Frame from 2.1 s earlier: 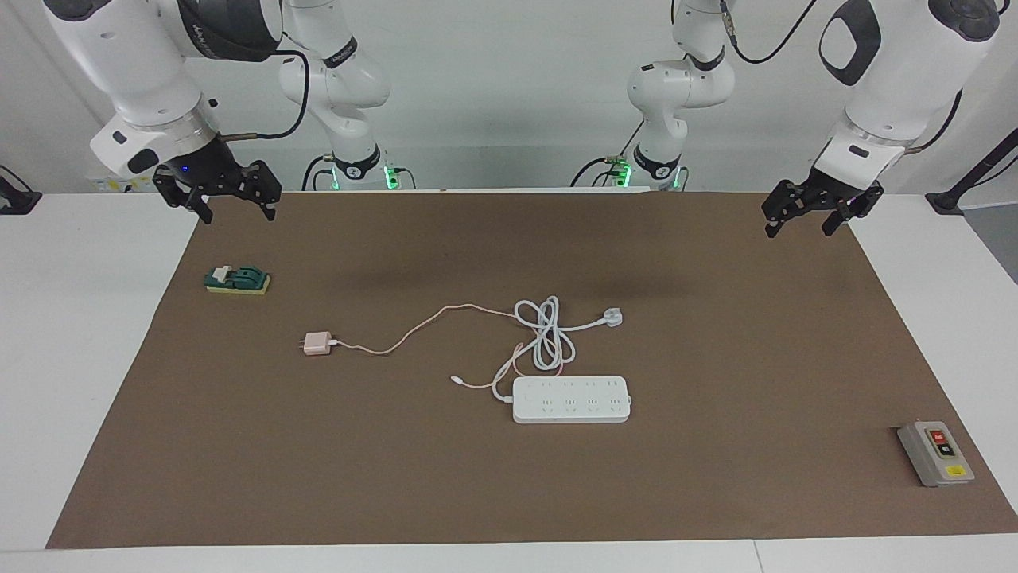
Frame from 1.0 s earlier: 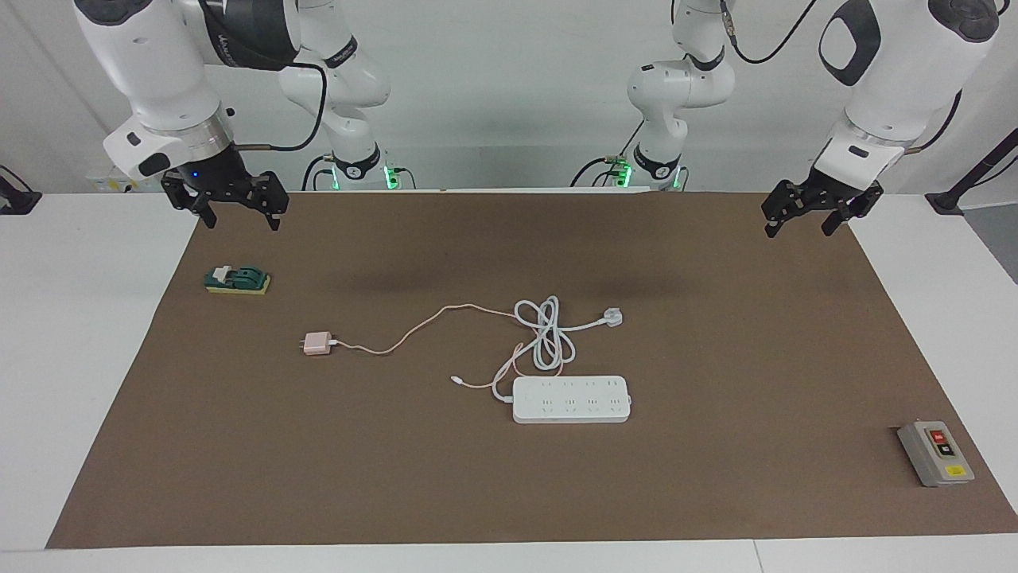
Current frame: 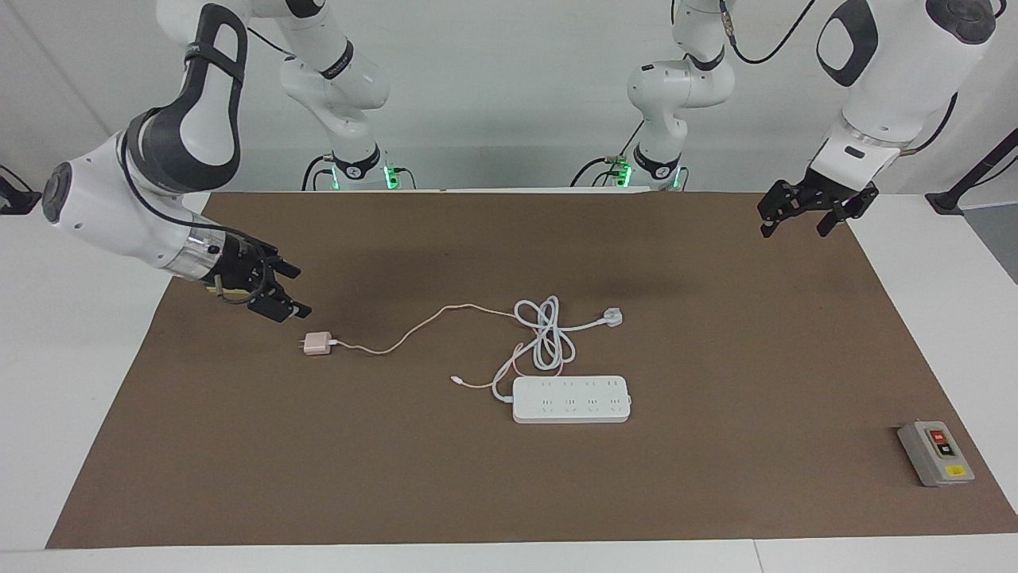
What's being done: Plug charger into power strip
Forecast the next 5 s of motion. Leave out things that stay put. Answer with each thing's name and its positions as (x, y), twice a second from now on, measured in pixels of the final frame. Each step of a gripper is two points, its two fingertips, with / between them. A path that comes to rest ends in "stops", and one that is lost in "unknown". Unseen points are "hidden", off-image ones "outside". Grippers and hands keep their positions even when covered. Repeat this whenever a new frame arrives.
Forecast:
pink charger: (318, 342) (318, 342) (318, 342) (318, 342) (318, 341) (323, 337) (348, 331) (398, 322) (515, 304) (548, 298) (559, 296)
robot's left gripper: (754, 233)/(803, 234) (703, 259)/(737, 267) (688, 261)/(705, 281) (675, 269)/(687, 293) (677, 274)/(682, 297) (678, 282)/(677, 306) (660, 275)/(658, 303) (635, 276)/(630, 307) (584, 271)/(580, 302) (573, 277)/(571, 307) (561, 277)/(559, 307)
robot's right gripper: (296, 278)/(301, 316) (304, 294)/(305, 334) (313, 308)/(311, 347) (317, 320)/(315, 357) (324, 329)/(322, 349) (329, 332)/(328, 350) (353, 324)/(354, 345) (433, 312)/(435, 335) (522, 298)/(526, 320) (551, 290)/(556, 312) (559, 288)/(563, 309)

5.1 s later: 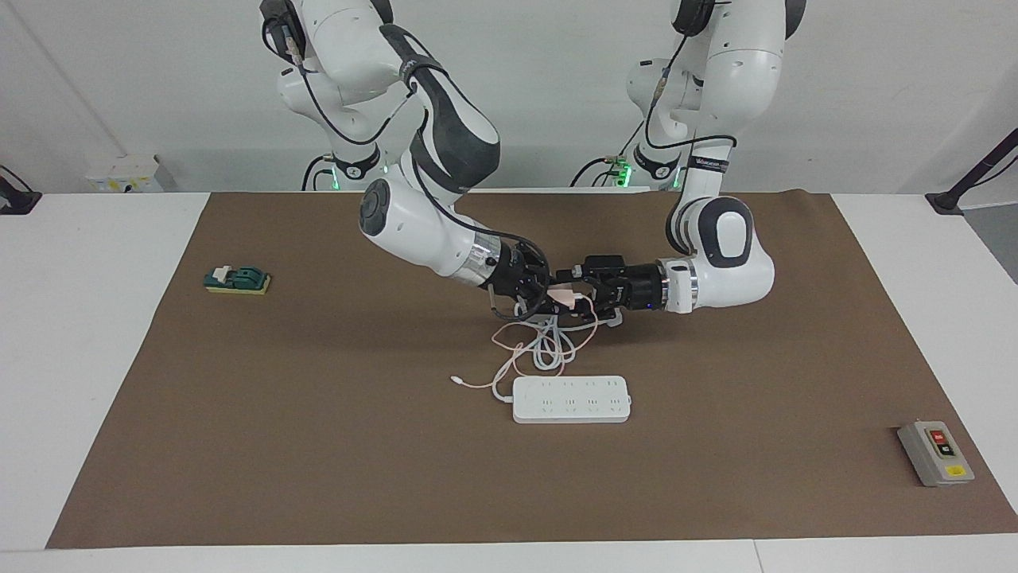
pink charger: (560, 296) (561, 296) (562, 296) (564, 296) (589, 300) (633, 309) (644, 325) (626, 348) (631, 368) (625, 369) (619, 369)
robot's left gripper: (561, 278)/(559, 308) (565, 280)/(563, 310) (559, 291)/(558, 302) (561, 289)/(561, 299) (590, 294)/(593, 305) (634, 301)/(642, 314) (634, 324)/(644, 337) (636, 351)/(641, 363) (638, 368)/(641, 380) (627, 364)/(631, 376) (622, 365)/(627, 377)
robot's right gripper: (559, 288)/(563, 309) (559, 288)/(563, 310) (559, 289)/(564, 310) (553, 283)/(559, 319) (529, 289)/(530, 335) (448, 302)/(443, 349) (387, 296)/(398, 335) (301, 284)/(336, 305) (236, 241)/(292, 245) (229, 188)/(289, 187) (236, 197)/(294, 196)

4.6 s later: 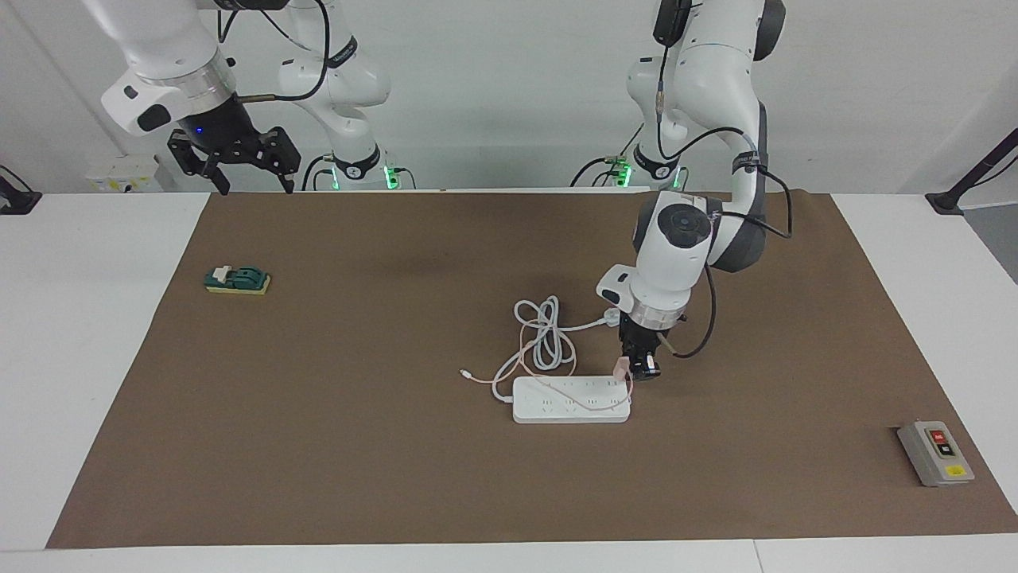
robot's left gripper: (624, 364)/(628, 376) (620, 365)/(625, 377) (618, 369)/(624, 381) (616, 370)/(621, 382) (615, 369)/(620, 381) (615, 368)/(620, 380) (615, 369)/(620, 381) (615, 372)/(618, 385) (615, 373)/(617, 386) (613, 372)/(615, 387) (623, 356)/(633, 398)
robot's right gripper: (232, 188)/(291, 187) (235, 201)/(293, 200) (230, 208)/(289, 208) (230, 209)/(289, 209) (227, 209)/(285, 209) (219, 208)/(278, 210) stops

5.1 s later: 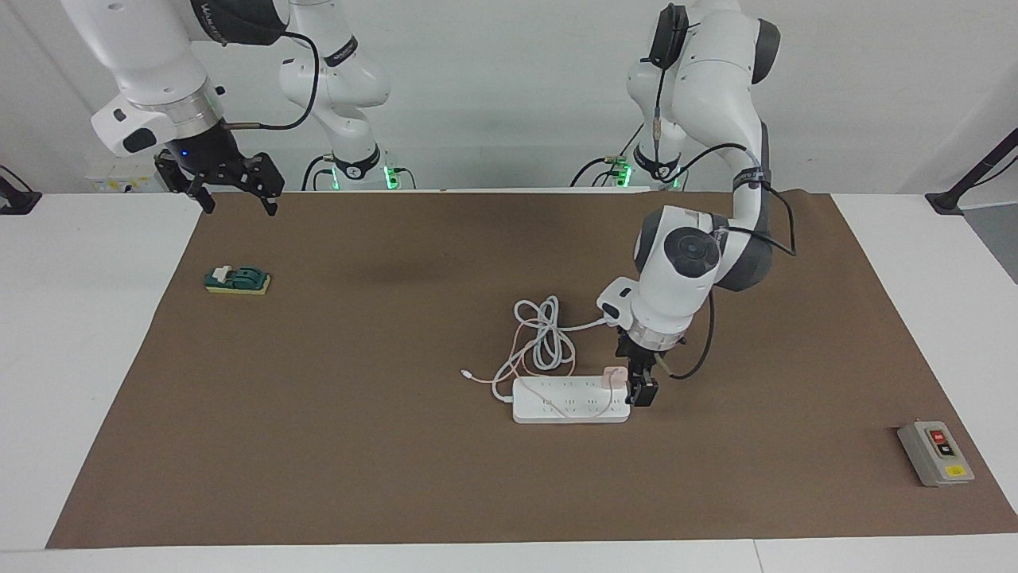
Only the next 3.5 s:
robot's left gripper: (634, 350)/(647, 393) (676, 300)/(709, 341) (743, 240)/(796, 270) (752, 228)/(808, 241) (760, 225)/(812, 225) (775, 225)/(825, 223) (771, 219)/(821, 216) (770, 218)/(821, 215)

